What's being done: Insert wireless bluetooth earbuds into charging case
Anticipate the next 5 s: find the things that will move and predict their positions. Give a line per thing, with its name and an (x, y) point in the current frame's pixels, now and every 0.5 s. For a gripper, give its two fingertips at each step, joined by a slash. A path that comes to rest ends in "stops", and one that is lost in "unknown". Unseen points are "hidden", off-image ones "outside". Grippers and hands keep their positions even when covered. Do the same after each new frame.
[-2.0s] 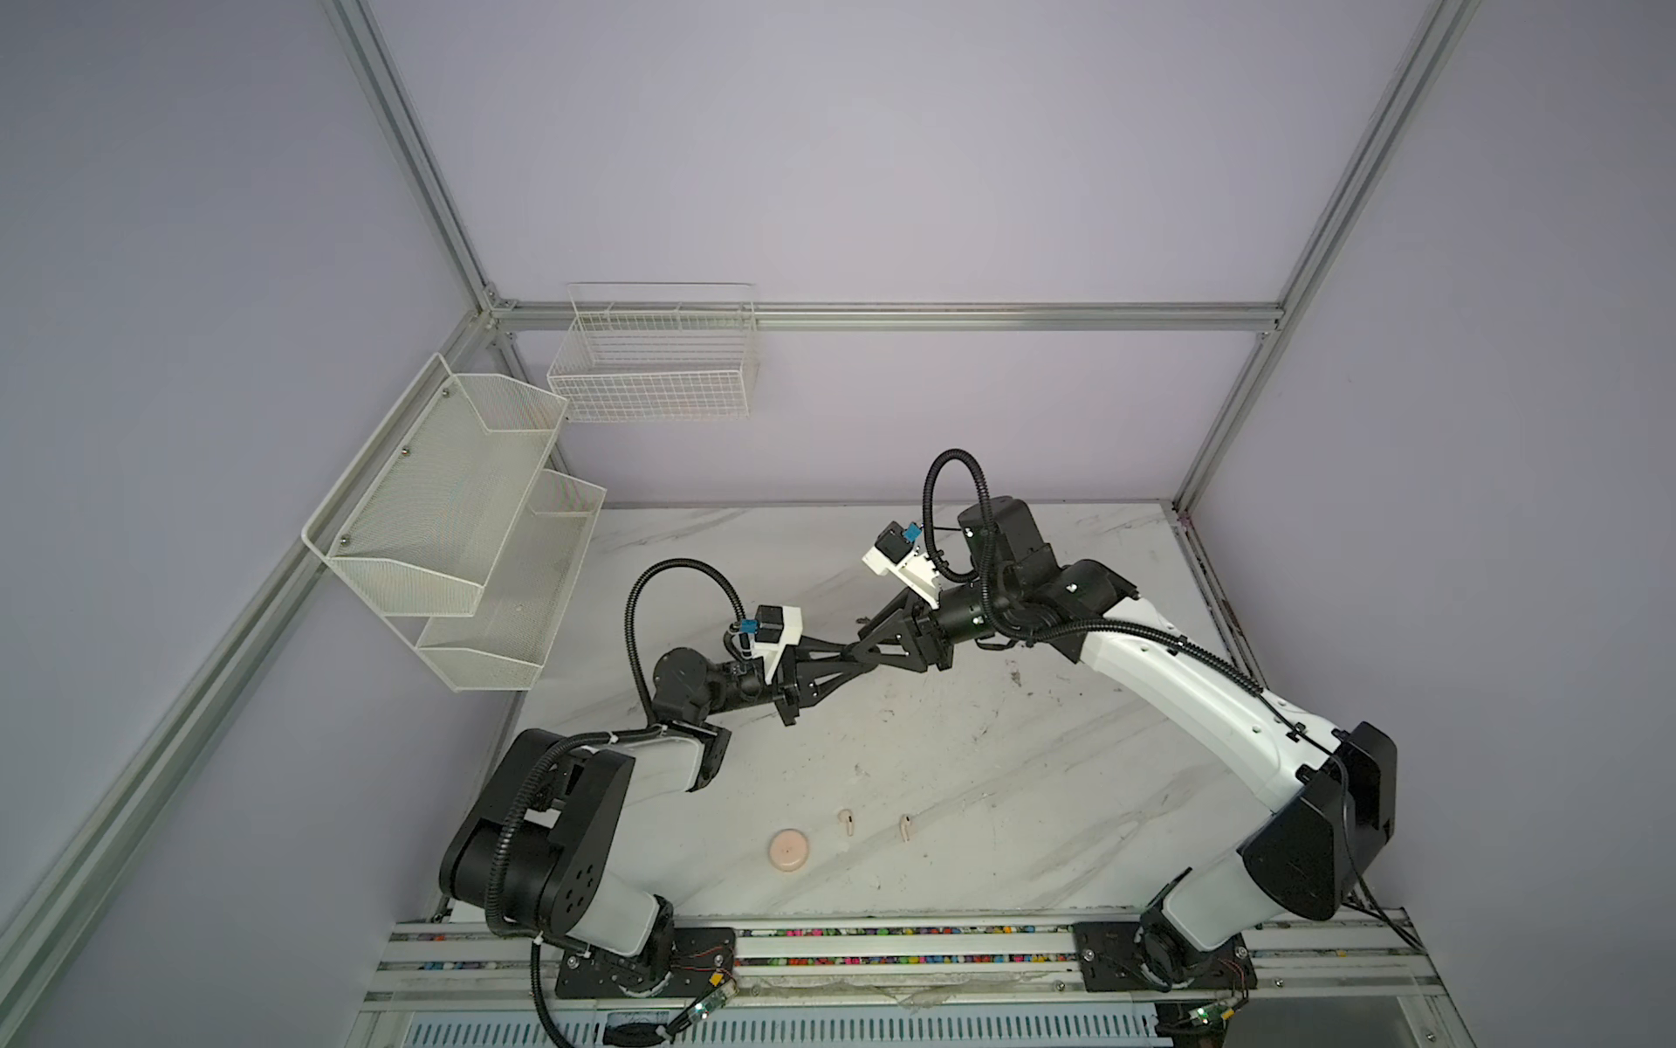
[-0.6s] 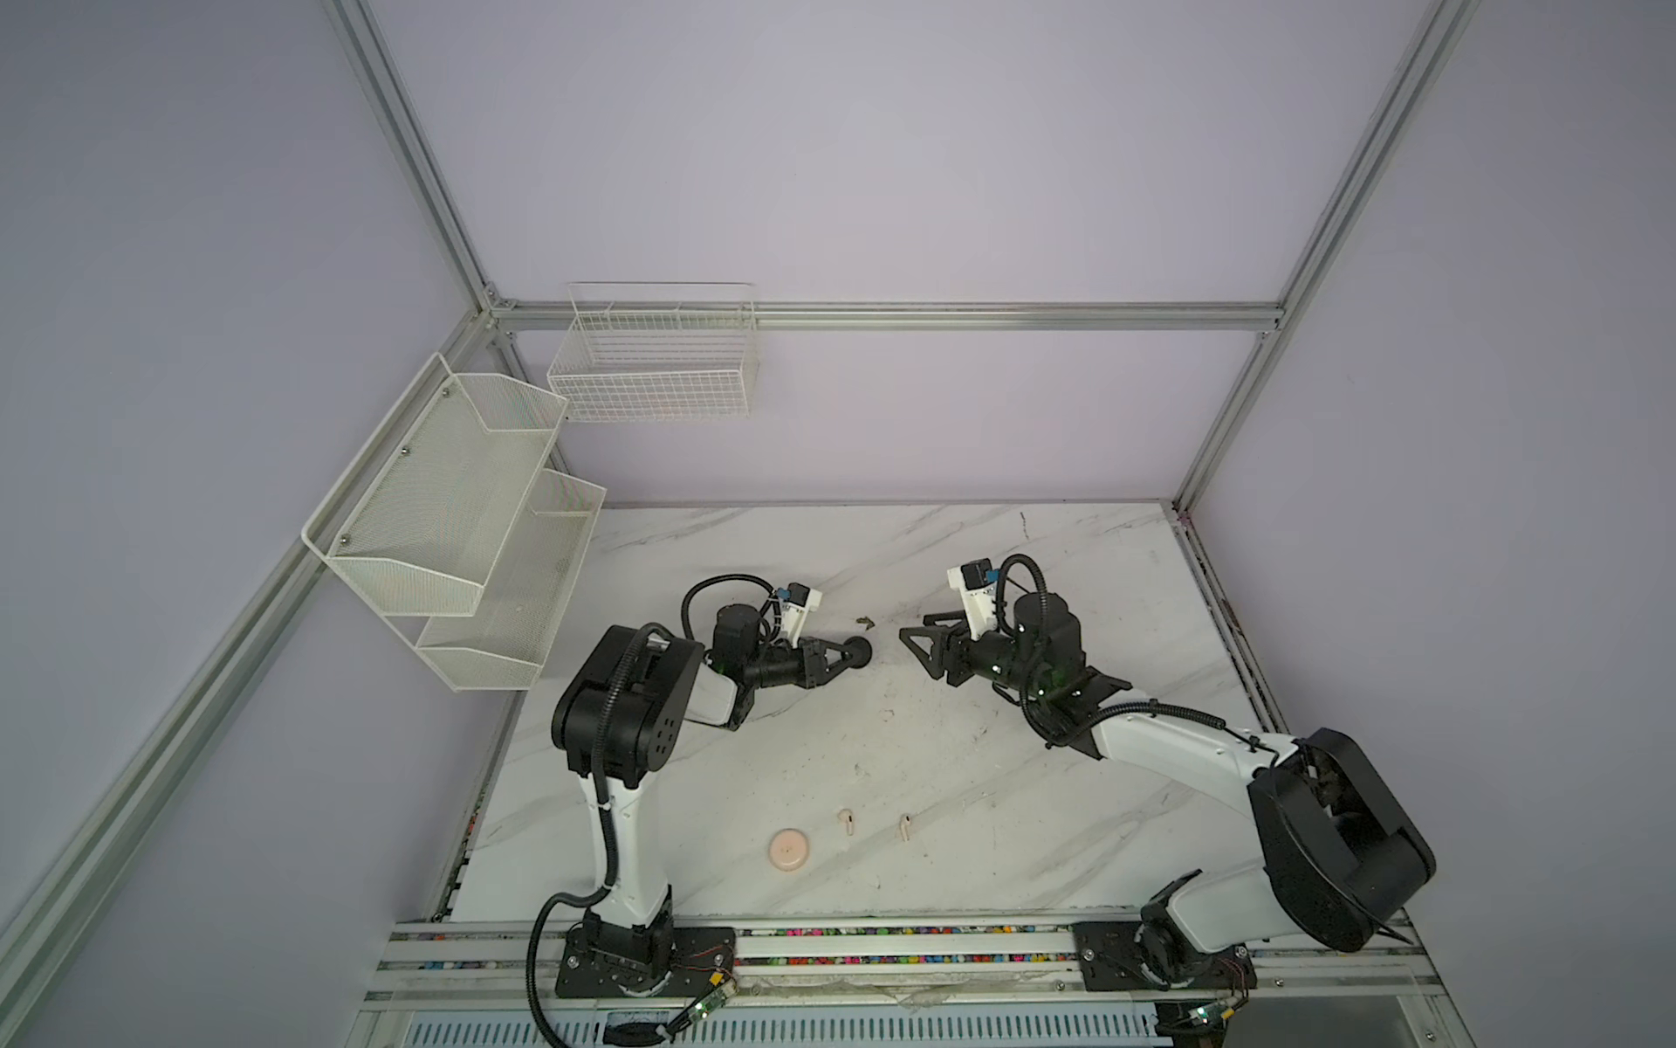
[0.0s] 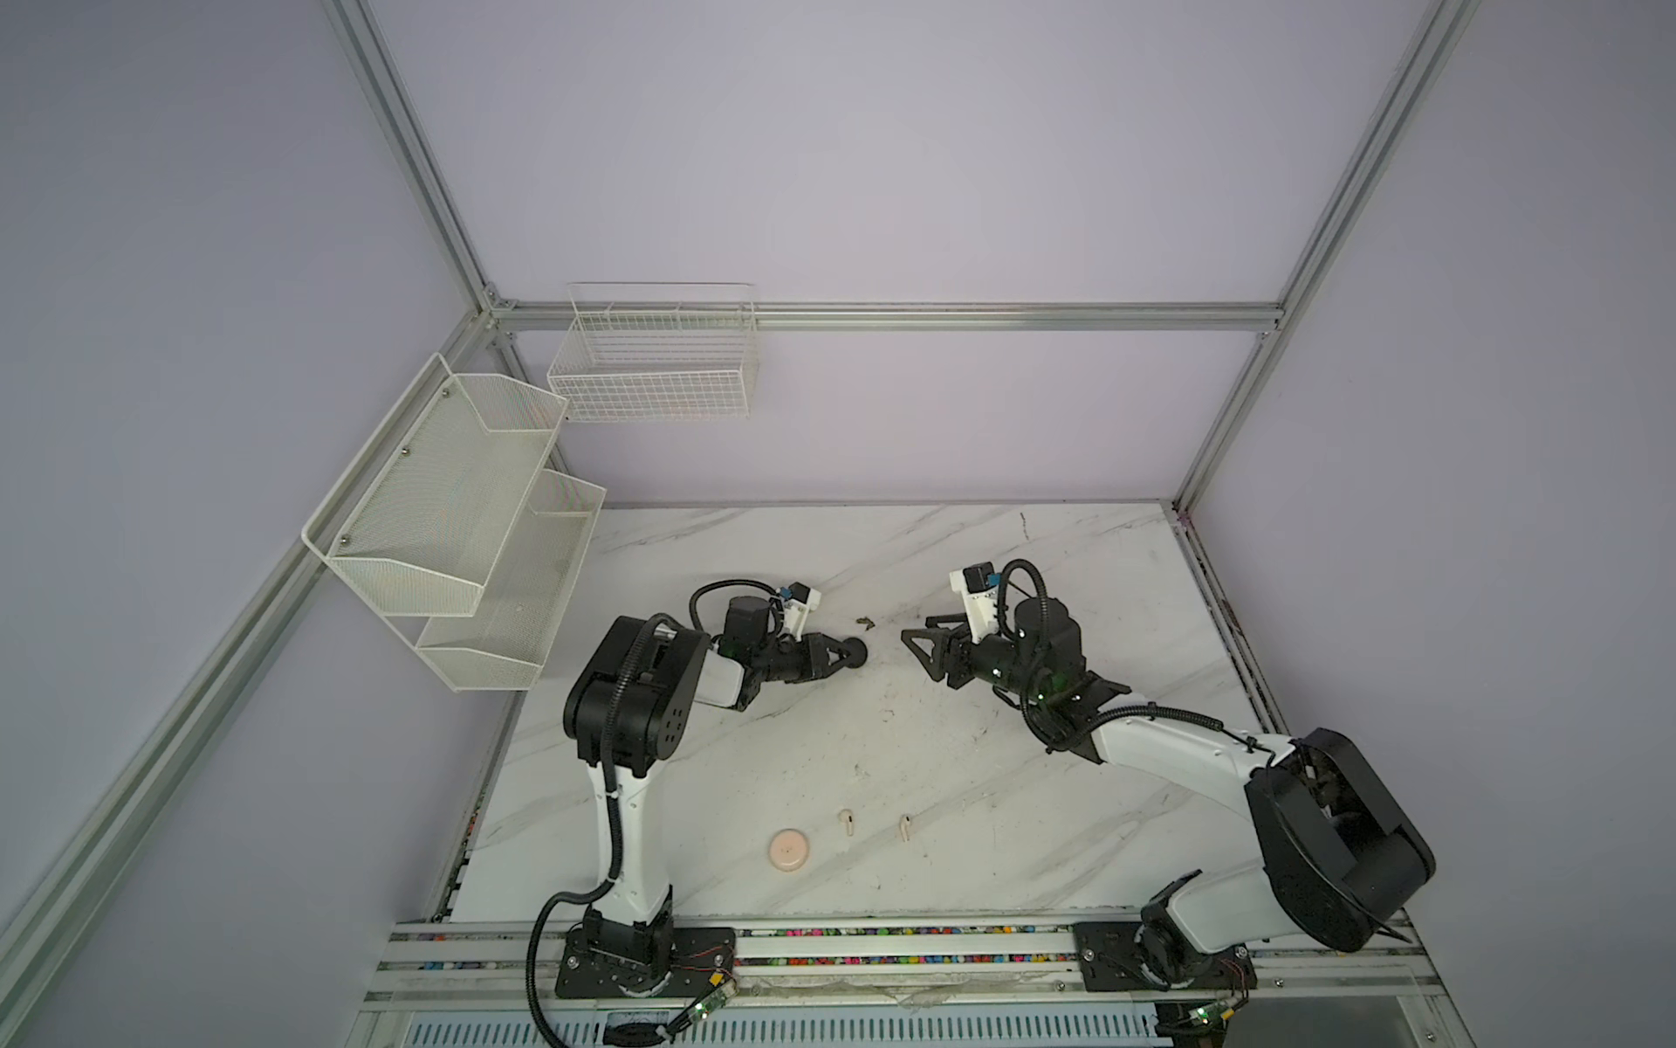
pink round charging case: (788, 849) (788, 849) (788, 849) (788, 849) (788, 849) (786, 846) (781, 842) (781, 827) (813, 755) (841, 716) (849, 705)
robot's left gripper: (850, 655)/(856, 654) (841, 649)/(863, 644) (823, 661)/(852, 655) (740, 671)/(784, 654) (713, 720)/(755, 691) (716, 729)/(757, 698) (717, 729)/(758, 698) (716, 737)/(757, 706) (756, 731)/(782, 703) (805, 732)/(822, 711) (835, 704)/(847, 692)
robot's right gripper: (903, 635)/(925, 620) (905, 631)/(929, 616) (908, 640)/(933, 621) (845, 839)/(842, 785) (803, 874)/(794, 821) (797, 883)/(788, 830) (789, 876)/(784, 836) (783, 848)/(783, 811) (808, 764)/(815, 732) (840, 738)/(848, 707) (843, 724)/(851, 692)

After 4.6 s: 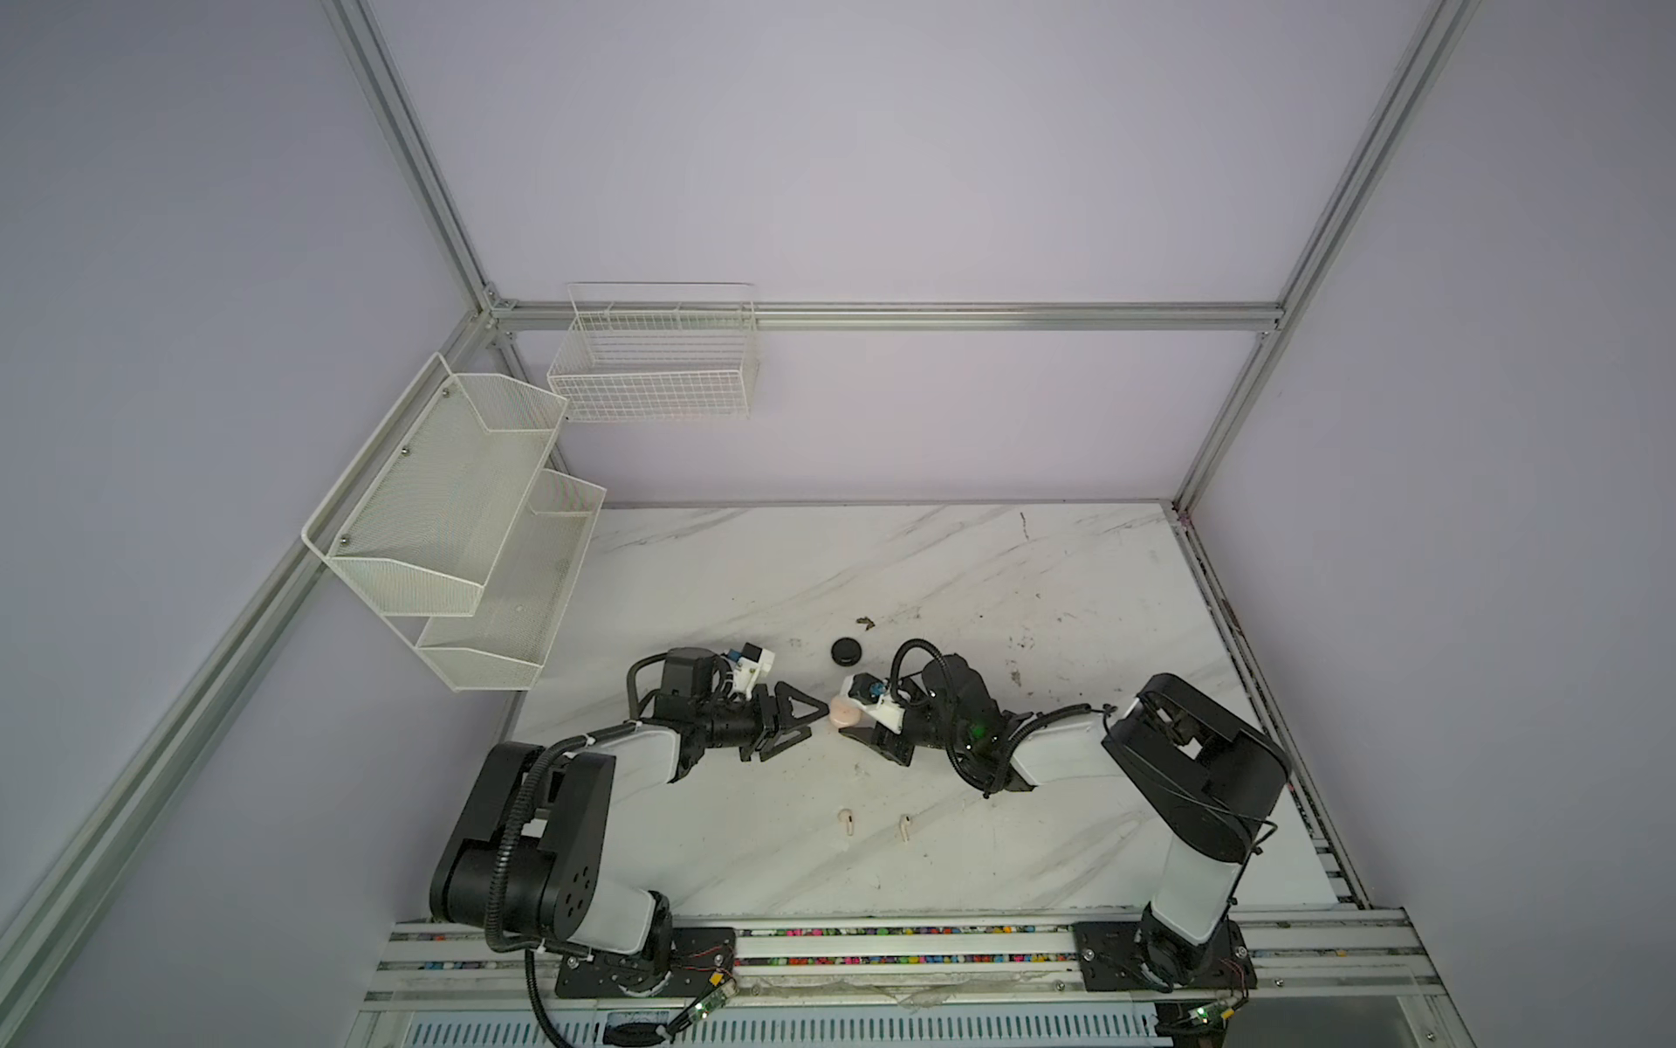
pink round charging case: (846, 710) (850, 704) (854, 697) (855, 685) (856, 673) (868, 645) hidden (985, 634) (1006, 634) stops
robot's left gripper: (811, 731)/(828, 711) (836, 700)/(847, 690) (841, 711)/(850, 702) (842, 709)/(847, 704) (843, 712)/(846, 708) (855, 719)/(856, 719) (851, 681)/(859, 682) (825, 627)/(854, 626) (834, 643)/(862, 639) (841, 645)/(867, 641) (851, 651)/(875, 646)
robot's right gripper: (841, 730)/(849, 699) (843, 725)/(851, 693) (844, 717)/(853, 685) (844, 711)/(851, 684) (852, 725)/(859, 698) (872, 715)/(886, 676) (920, 634)/(947, 610) (931, 565)/(968, 559) (950, 609)/(987, 604) (977, 637)/(1016, 631) (979, 637)/(1018, 631)

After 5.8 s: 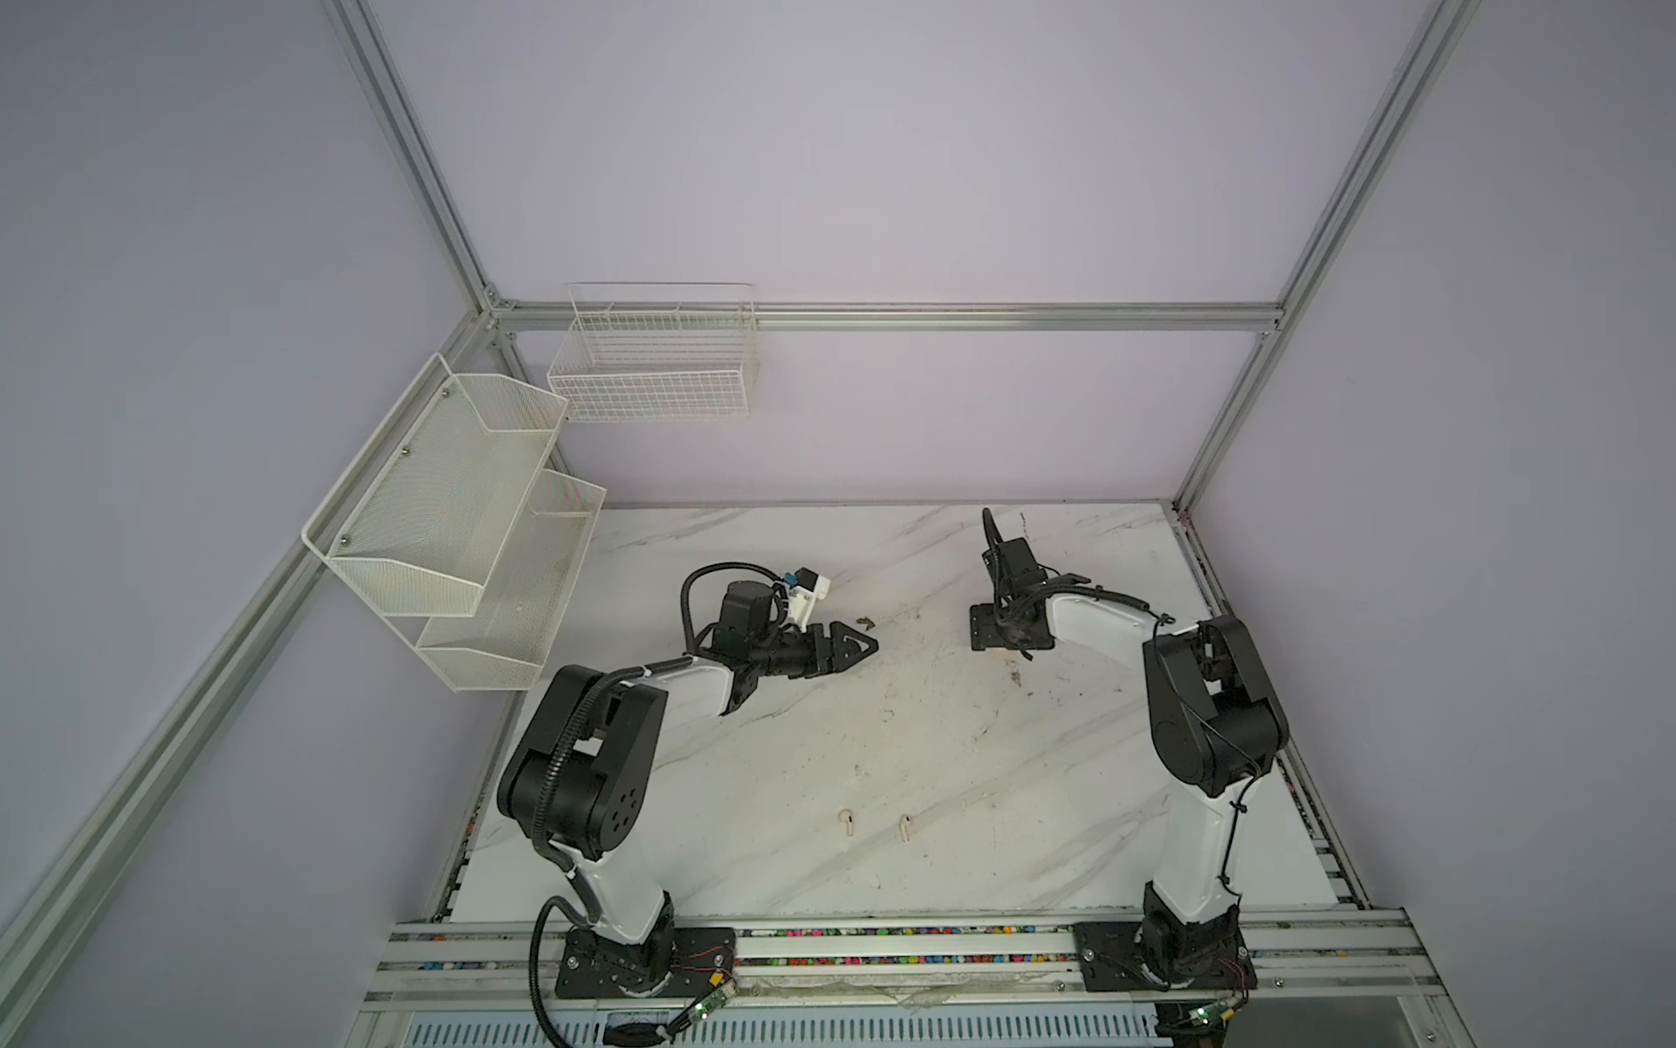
robot's left gripper: (853, 652)/(877, 646) (854, 653)/(878, 647) (851, 647)/(875, 641) (828, 658)/(854, 650) (788, 696)/(814, 681) (786, 703)/(811, 685) (791, 708)/(816, 689) (810, 715)/(835, 696) (799, 721)/(828, 702) stops
robot's right gripper: (978, 632)/(1022, 629) (983, 632)/(1012, 630) (982, 641)/(1012, 638) (927, 672)/(953, 659) (863, 752)/(880, 725) (865, 766)/(887, 723) (892, 730)/(919, 695) (889, 696)/(923, 673) (847, 715)/(885, 699) (855, 724)/(891, 707) (858, 725)/(886, 710)

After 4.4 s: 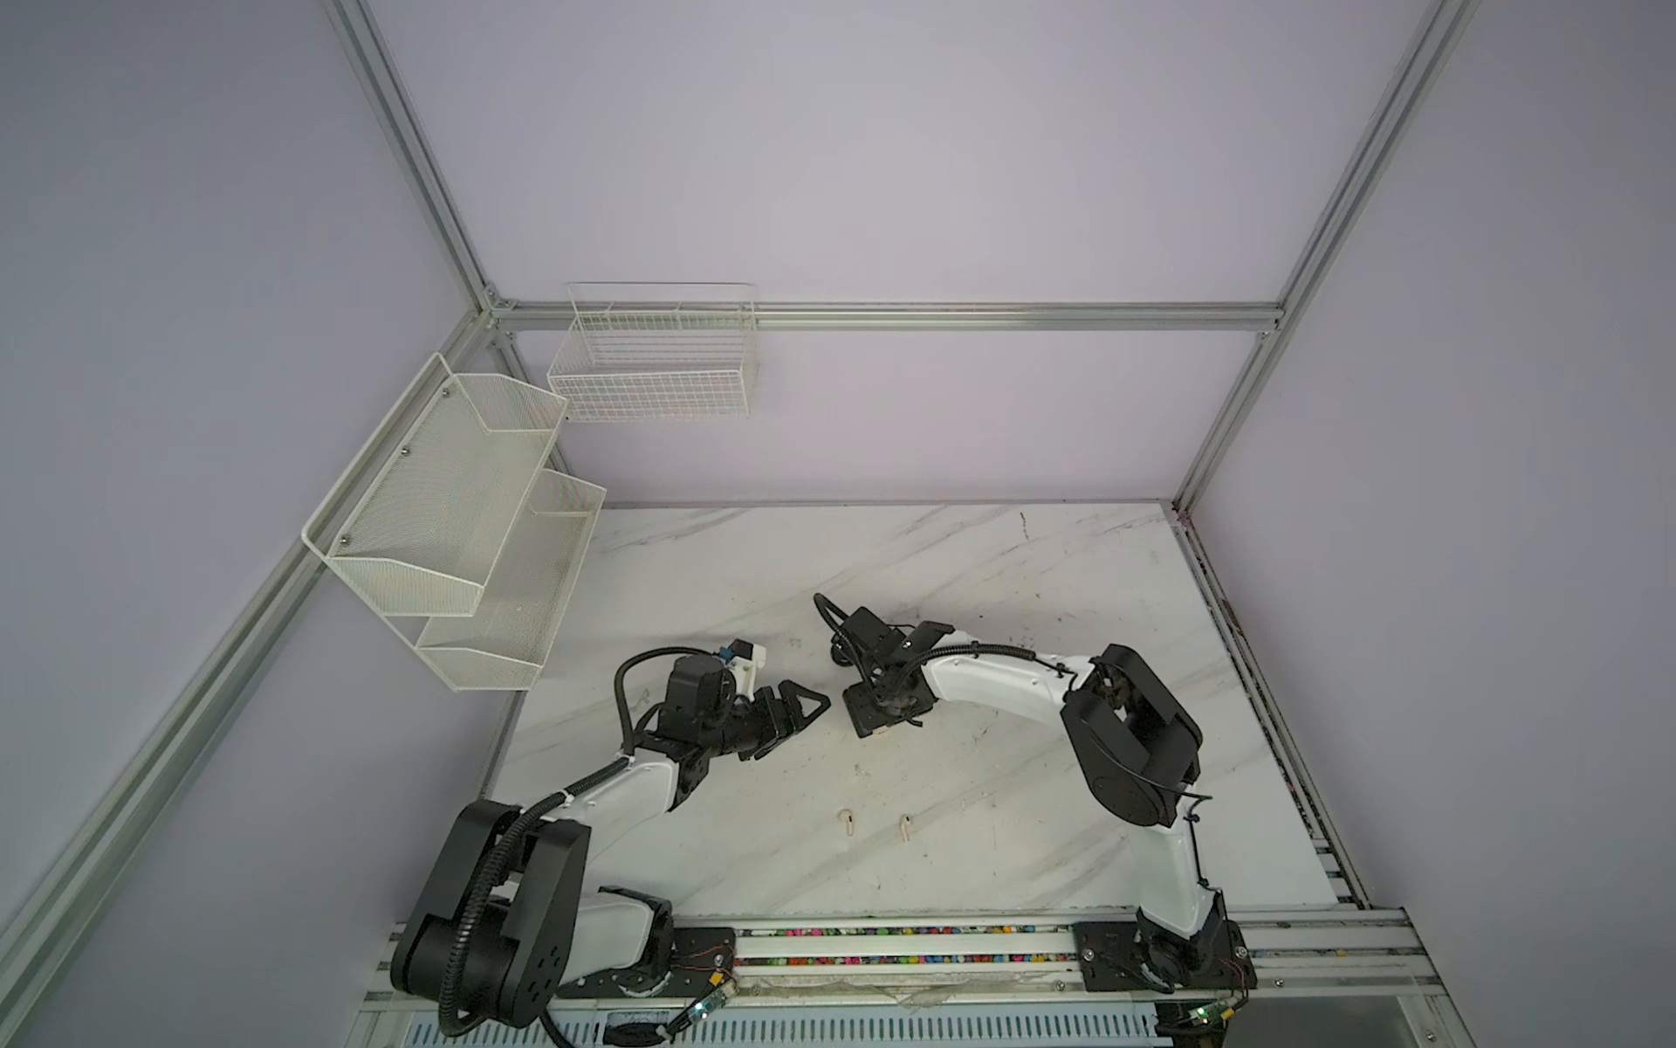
pink round charging case: (872, 718) hidden hidden hidden hidden hidden hidden hidden (875, 628) (886, 639) (888, 656)
robot's left gripper: (799, 723)/(828, 703) (799, 726)/(828, 706) (802, 730)/(830, 710) (836, 728)/(868, 729) (848, 692)/(879, 699) (864, 653)/(893, 663) (880, 648)/(894, 651) (883, 644)/(890, 645) (872, 635)/(877, 636) (888, 653)/(891, 661) (888, 666)/(891, 676)
robot's right gripper: (855, 721)/(892, 703) (858, 725)/(886, 710) (862, 717)/(890, 704) (875, 678)/(905, 676) (867, 644)/(895, 651) (868, 640)/(895, 649) (865, 634)/(892, 644) (864, 629)/(890, 639) (900, 584)/(935, 584) (941, 666)/(960, 625) (909, 630)/(929, 607)

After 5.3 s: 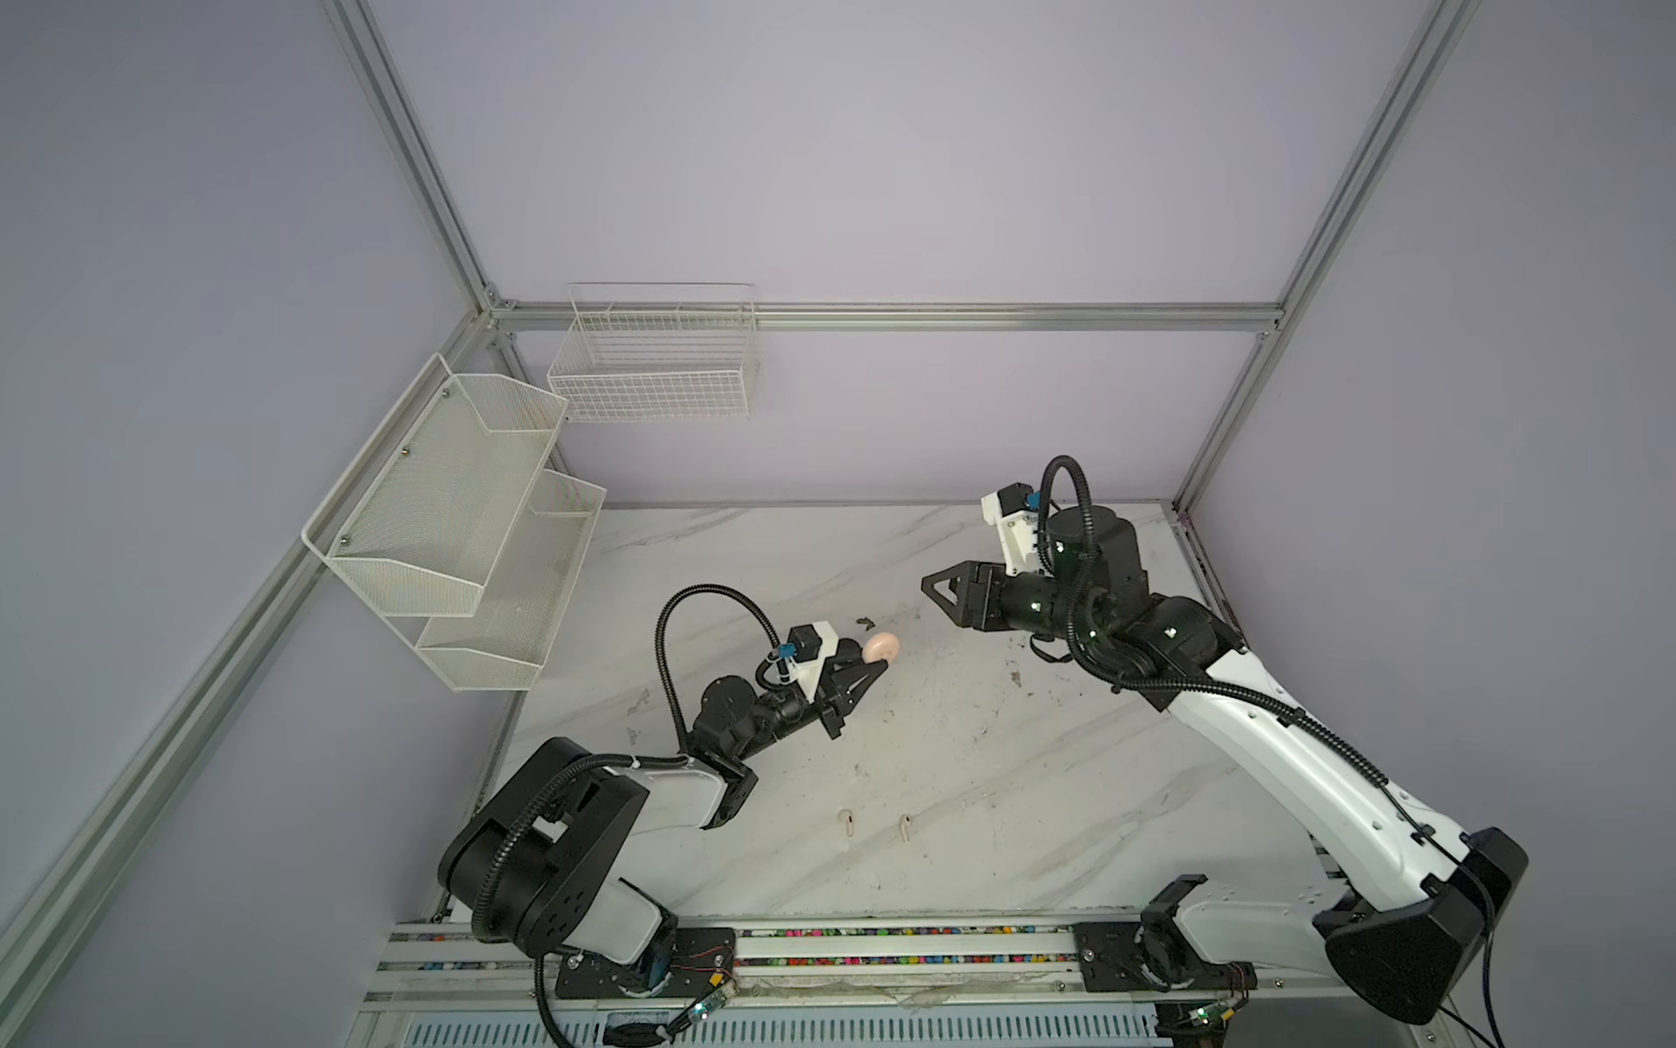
pink round charging case: (880, 650) (893, 650) (896, 650) (896, 651) (897, 649) (901, 630) (910, 619) (910, 638) (895, 660) stops
robot's left gripper: (876, 652)/(883, 662) (882, 645)/(891, 655) (885, 643)/(894, 654) (886, 644)/(894, 654) (885, 642)/(892, 652) (871, 627)/(903, 663) (838, 634)/(868, 668) (866, 652)/(872, 677) (894, 656)/(896, 683) stops
robot's right gripper: (922, 581)/(948, 579) (907, 592)/(931, 606) (885, 625)/(911, 640) (883, 634)/(903, 646) (882, 635)/(895, 643) (879, 615)/(890, 620) (899, 617)/(905, 610) (909, 643)/(910, 629) (895, 663)/(895, 650) stops

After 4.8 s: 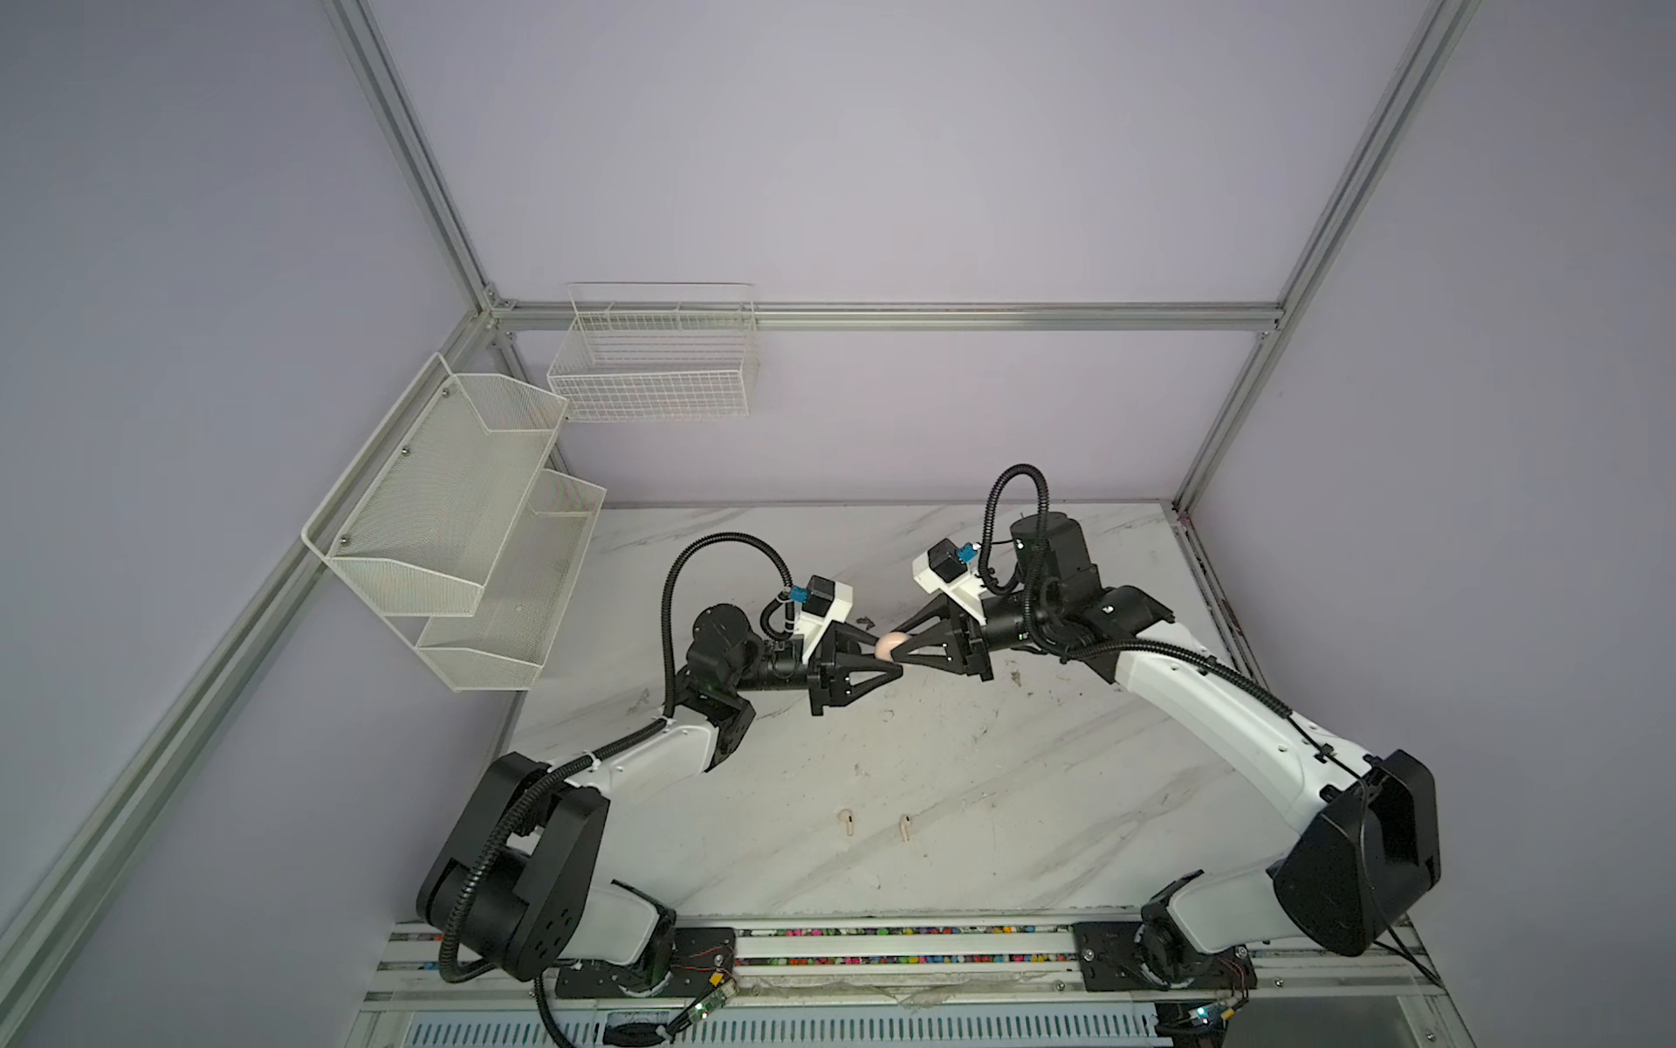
pink round charging case: (893, 650) (893, 652) (898, 660) (883, 646) (867, 632) (831, 650) (811, 677) stops
robot's left gripper: (900, 652)/(901, 672) (900, 659)/(900, 670) (899, 669)/(900, 680) (892, 661)/(894, 673) (871, 640)/(876, 653) (827, 652)/(835, 665) (810, 682)/(819, 696) stops
robot's right gripper: (894, 652)/(892, 638) (893, 657)/(892, 642) (906, 631)/(913, 593) (934, 611)/(954, 568) (961, 638)/(986, 624) (863, 792)/(887, 780) (827, 811)/(852, 795) (826, 824)/(847, 808) stops

